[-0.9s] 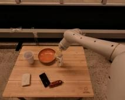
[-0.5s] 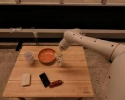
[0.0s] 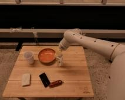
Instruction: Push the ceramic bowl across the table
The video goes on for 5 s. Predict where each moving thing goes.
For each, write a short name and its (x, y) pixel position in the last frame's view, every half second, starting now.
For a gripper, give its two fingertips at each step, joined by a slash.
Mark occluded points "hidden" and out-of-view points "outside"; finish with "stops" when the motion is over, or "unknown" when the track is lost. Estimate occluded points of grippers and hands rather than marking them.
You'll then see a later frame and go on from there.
orange ceramic bowl: (47, 56) (47, 56) (47, 56) (47, 56) (47, 56) (47, 56) (47, 56) (47, 57) (48, 58) (48, 60) (49, 63)
robot's right gripper: (55, 56)/(60, 47) (55, 56)/(60, 47) (55, 56)/(60, 47) (52, 54)/(55, 44) (49, 56)/(51, 45) (48, 57)/(50, 46) (48, 58)/(49, 48) (48, 61)/(49, 51) (49, 64)/(49, 54) (49, 66)/(48, 56) (49, 70)/(49, 59)

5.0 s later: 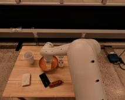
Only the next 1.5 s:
orange ceramic bowl: (49, 63) (49, 67) (50, 70) (51, 71)
robot's right gripper: (49, 70)/(49, 59) (49, 74)/(50, 63) (50, 78)/(51, 66) (50, 78)/(50, 66)

